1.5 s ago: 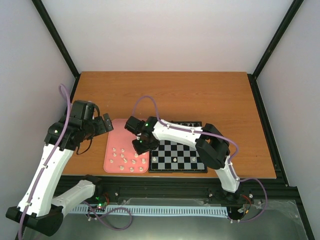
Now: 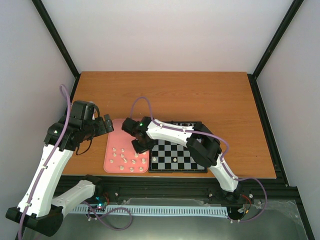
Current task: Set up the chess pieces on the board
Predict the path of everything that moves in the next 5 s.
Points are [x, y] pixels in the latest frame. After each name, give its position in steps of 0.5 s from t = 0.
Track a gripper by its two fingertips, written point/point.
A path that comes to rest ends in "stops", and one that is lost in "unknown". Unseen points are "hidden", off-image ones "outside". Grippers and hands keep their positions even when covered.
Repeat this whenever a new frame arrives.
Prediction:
white chess king: [143, 151] hidden hidden hidden [182, 166] stops
robot's right gripper: [143, 151]/[145, 150] [141, 148]/[142, 147] [162, 140]/[163, 140] [185, 160]/[186, 160] [181, 162]/[183, 162] [181, 163]/[182, 163] [179, 164]/[185, 163] [170, 155]/[181, 153] [147, 153]/[157, 150] [139, 162]/[147, 158] [139, 162]/[146, 158]

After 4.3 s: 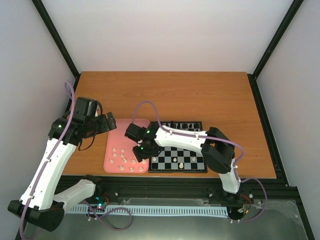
white chess queen: [143, 160] [143, 160] [143, 160] [143, 160] hidden hidden hidden hidden hidden [174, 165] [174, 165]
robot's right gripper: [139, 159]/[148, 155] [138, 162]/[146, 158] [141, 161]/[146, 159] [143, 160]/[144, 160] [151, 154]/[153, 153] [172, 164]/[174, 163] [173, 164]/[175, 163] [174, 164]/[176, 163] [174, 164]/[176, 163] [170, 163]/[177, 161] [159, 153]/[167, 150]

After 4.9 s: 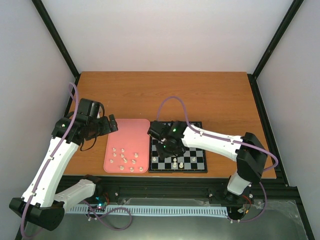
robot's right gripper: [161, 155]/[170, 152] [141, 150]/[149, 147] [131, 154]/[139, 151] [132, 155]/[139, 152] [135, 155]/[138, 154] [136, 154]/[137, 153] [151, 141]/[152, 141] [182, 149]/[183, 149] [189, 158]/[190, 158] [188, 161]/[189, 161] [188, 163]/[189, 163]

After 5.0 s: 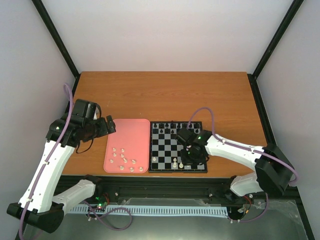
white chess rook: [141, 169] [141, 169] [141, 169] [141, 169] hidden hidden hidden hidden hidden hidden [200, 164]
robot's right gripper: [188, 163]/[189, 163] [187, 163]/[189, 163] [186, 162]/[191, 162] [173, 146]/[180, 145] [140, 163]/[147, 160] [137, 169]/[143, 166] [138, 169]/[143, 167] [141, 168]/[142, 168] [144, 156]/[146, 156] [195, 153]/[196, 154] [201, 163]/[202, 163]

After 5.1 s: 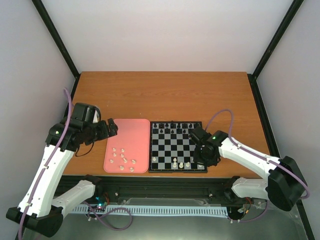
robot's right gripper: [201, 163]/[202, 163] [202, 163]/[203, 163] [201, 163]/[204, 163] [198, 157]/[204, 158] [170, 142]/[180, 142] [132, 157]/[140, 154] [131, 163]/[138, 160] [130, 162]/[135, 160] [132, 162]/[135, 161] [135, 159]/[135, 159] [166, 146]/[166, 146]

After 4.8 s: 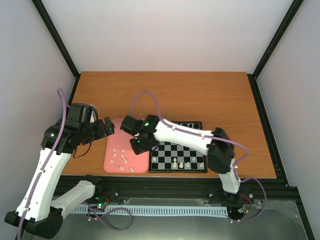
robot's right gripper: [141, 150]/[142, 150] [190, 154]/[191, 154] [195, 161]/[196, 161] [194, 163]/[195, 163] [195, 164]/[196, 164] [194, 164]/[197, 164] [192, 159]/[197, 159] [179, 144]/[186, 144] [139, 151]/[148, 148] [126, 166]/[135, 162] [128, 169]/[135, 165]

